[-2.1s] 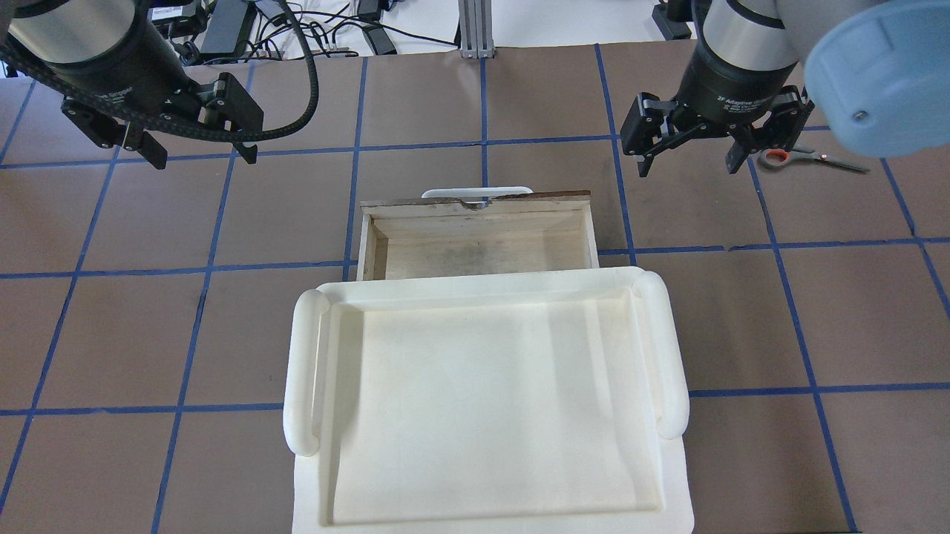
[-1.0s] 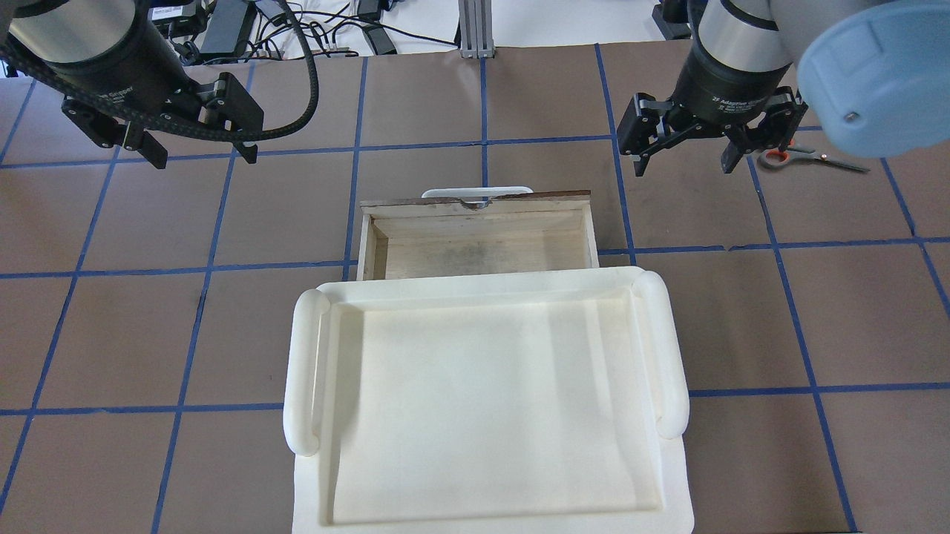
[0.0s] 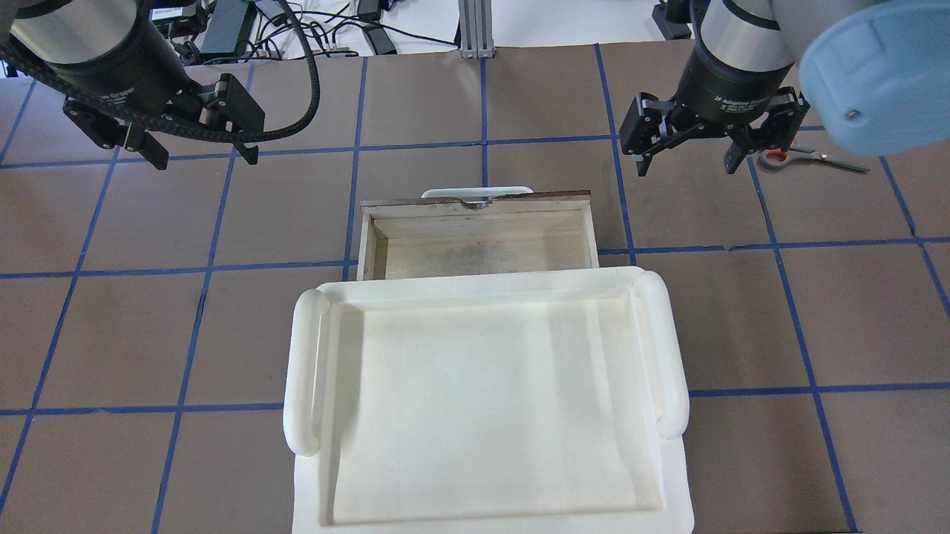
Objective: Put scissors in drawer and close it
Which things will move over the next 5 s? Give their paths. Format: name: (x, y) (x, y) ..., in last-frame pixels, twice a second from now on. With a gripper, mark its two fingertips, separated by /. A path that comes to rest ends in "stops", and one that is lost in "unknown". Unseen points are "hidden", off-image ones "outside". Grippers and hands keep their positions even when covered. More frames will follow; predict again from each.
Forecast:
robot's right gripper: (644, 169)/(724, 167) (671, 161)/(749, 153) (755, 140)/(820, 117) (801, 132)/(845, 96) (823, 144)/(848, 105) (818, 148)/(832, 107) (819, 152)/(830, 111) (818, 156)/(829, 115) (813, 165)/(823, 125) (814, 166)/(823, 131) (813, 167)/(822, 133)

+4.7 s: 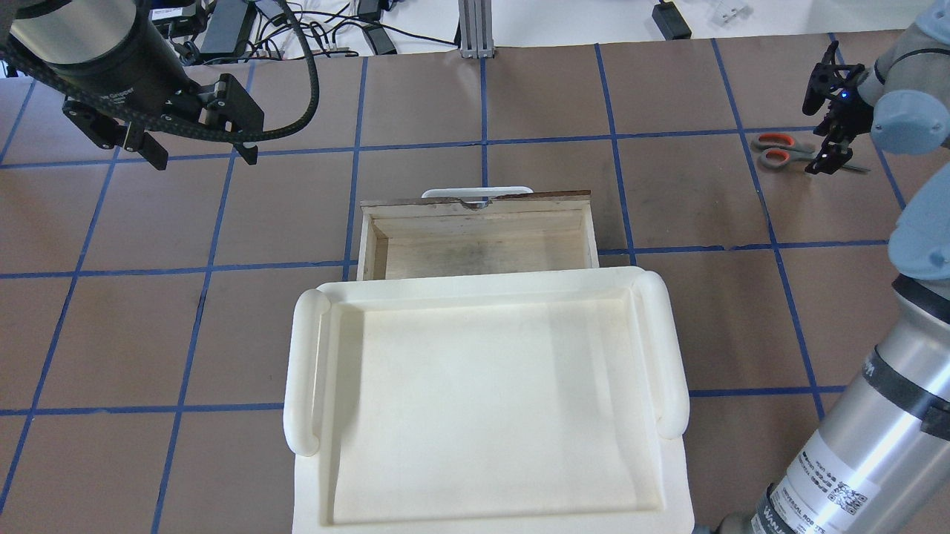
orange and grey scissors: (802, 154) (802, 154) (804, 151) (796, 142) (755, 118) (714, 93) (627, 106) (516, 172) (478, 217) (474, 245) (475, 260)
robot's right gripper: (814, 167)/(823, 131) (814, 166)/(821, 136) (820, 159)/(823, 148) (824, 149)/(826, 138) (815, 116)/(817, 104) (752, 95)/(754, 80) (629, 115)/(632, 99) (527, 178)/(528, 162) (490, 233)/(490, 217) (489, 250)/(489, 234) (488, 250)/(491, 209)

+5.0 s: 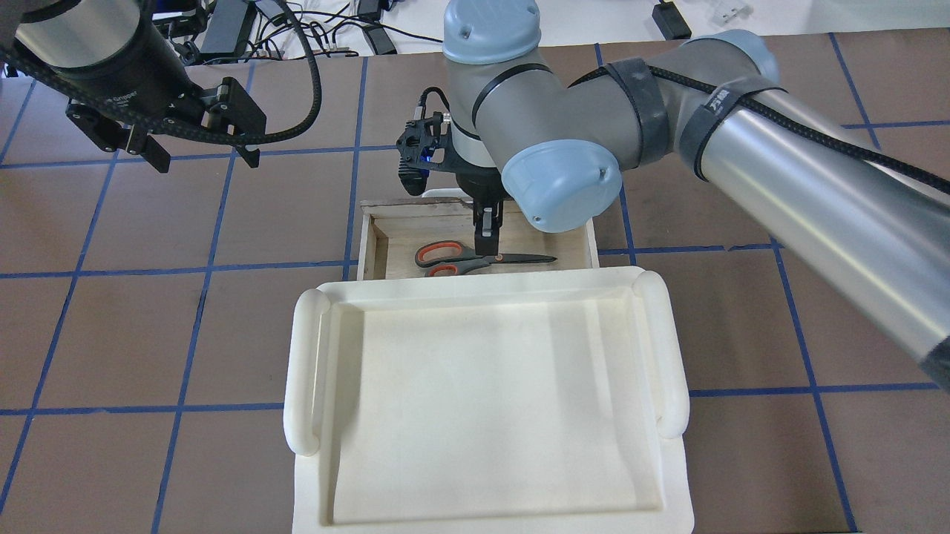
wooden drawer with white handle: (478, 245) (478, 245) (478, 245) (478, 245) (478, 245) (478, 245) (478, 245) (478, 246) (477, 257) (478, 261) (475, 271)
robot's left gripper: (170, 166)/(253, 161) (170, 166)/(253, 160) (190, 165)/(270, 155) (279, 150)/(350, 137) (382, 158)/(444, 145) (432, 163)/(488, 151) (449, 181)/(502, 171) (450, 205)/(502, 197) (447, 220)/(500, 214) (446, 221)/(500, 215) (437, 234)/(493, 229)
robot's right gripper: (488, 251)/(491, 214) (503, 207)/(533, 154) (565, 152)/(625, 122) (621, 140)/(689, 118) (631, 146)/(705, 135) stops

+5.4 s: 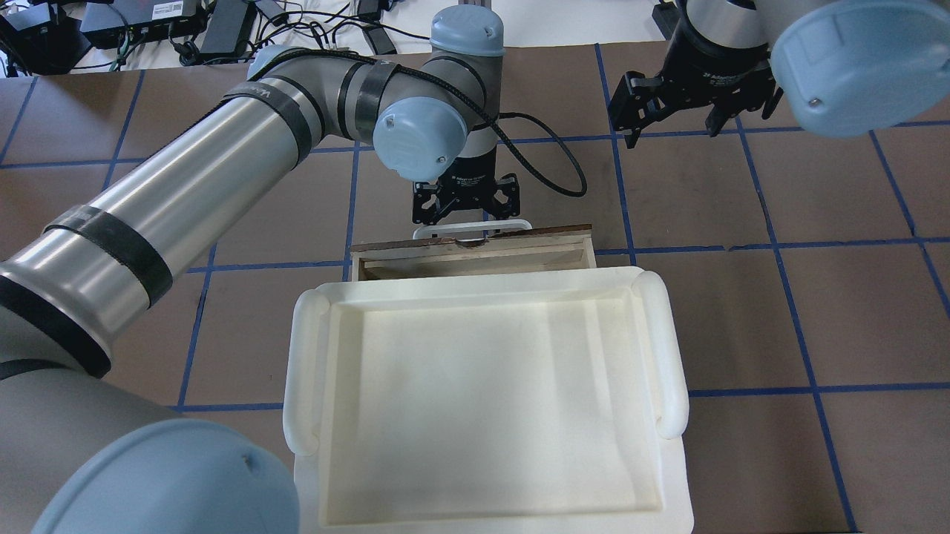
wooden drawer with white handle: (473, 279) (475, 304) (475, 319) hidden hidden hidden hidden hidden hidden hidden hidden
robot's left gripper: (435, 245)/(492, 240) (437, 263)/(496, 261) (429, 284)/(489, 283) (423, 297)/(484, 297) (421, 284)/(482, 282) (415, 216)/(480, 212) (398, 186)/(472, 180) (383, 187)/(460, 181) (328, 204)/(409, 197) (241, 184)/(325, 175) (215, 181)/(299, 172)

